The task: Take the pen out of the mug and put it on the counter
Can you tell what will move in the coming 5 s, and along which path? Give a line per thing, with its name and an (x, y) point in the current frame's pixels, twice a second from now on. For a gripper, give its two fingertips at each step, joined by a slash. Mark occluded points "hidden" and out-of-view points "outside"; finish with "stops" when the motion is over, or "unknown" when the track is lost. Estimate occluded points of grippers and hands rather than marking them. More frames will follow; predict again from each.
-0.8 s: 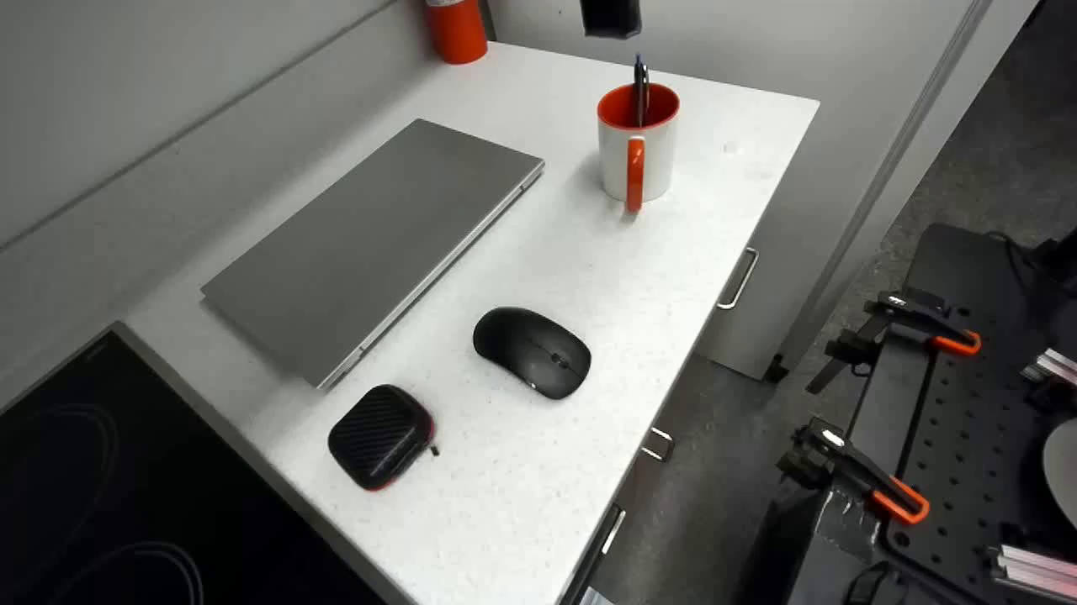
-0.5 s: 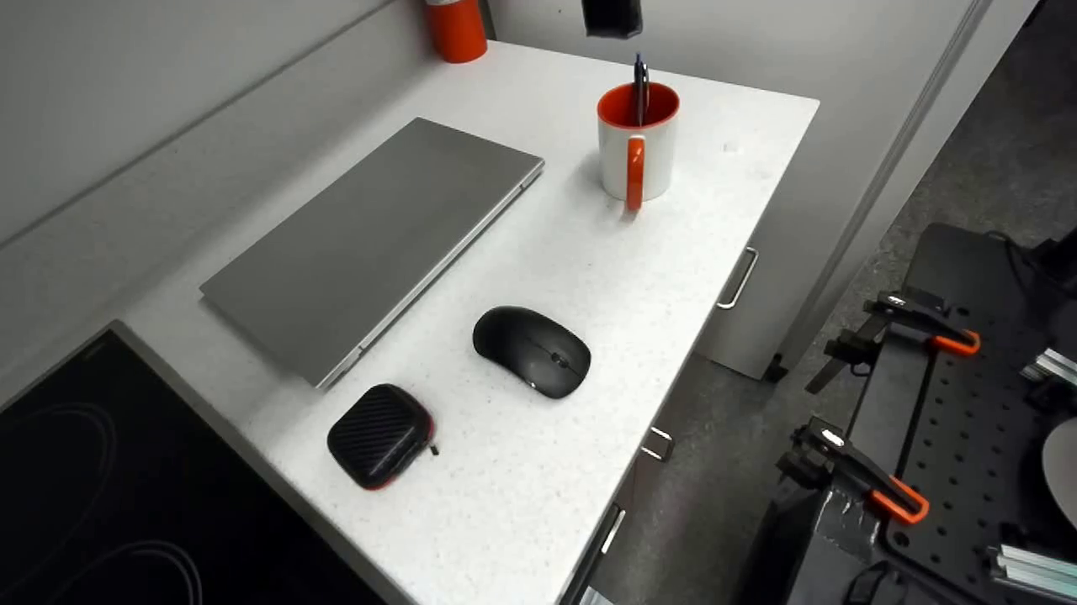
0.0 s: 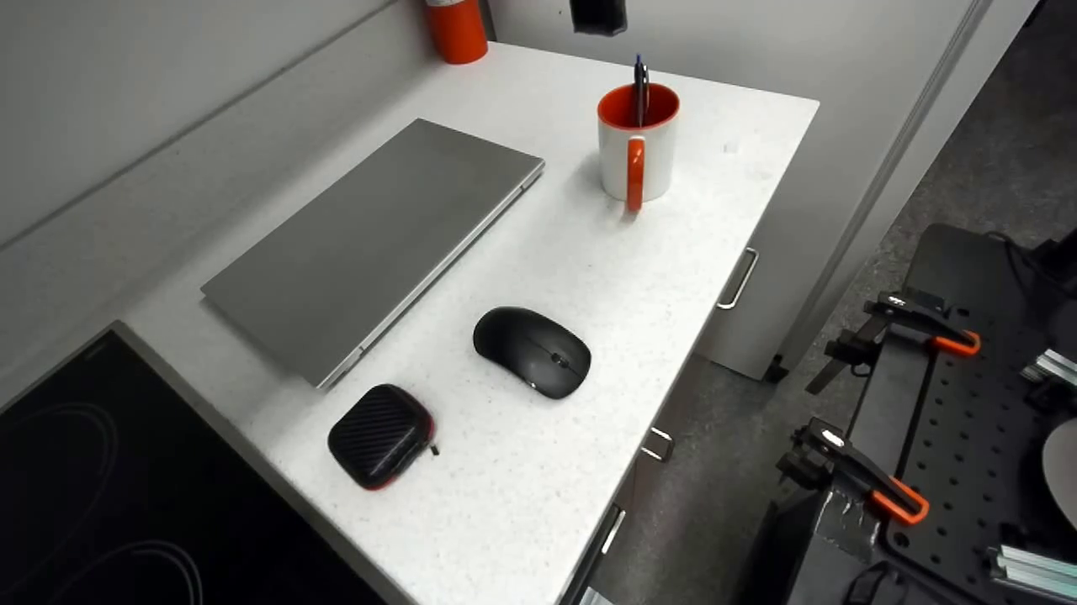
black pen: (641, 114) (641, 114) (641, 114) (641, 114) (641, 114) (641, 114) (641, 114) (645, 114) (629, 83) (607, 43) (586, 3)
black robot gripper: (592, 32)/(611, 32) (604, 40)/(666, 20) (614, 47)/(713, 11) (614, 49)/(711, 19) (614, 51)/(708, 28) (610, 56)/(701, 38) (610, 76)/(685, 62) (634, 82)/(663, 76) outside outside outside

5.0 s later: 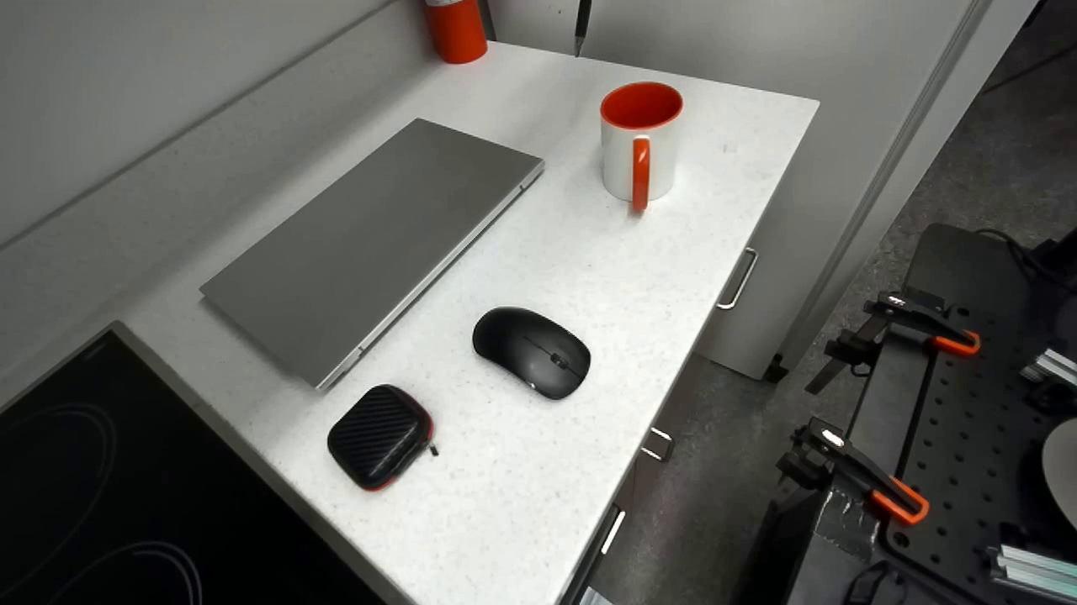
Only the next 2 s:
black pen: (586, 3) (569, 25) (554, 50) (555, 79) (571, 110)
black robot gripper: outside outside (552, 15)/(565, 17) (554, 46)/(569, 50) (535, 25)/(588, 33)

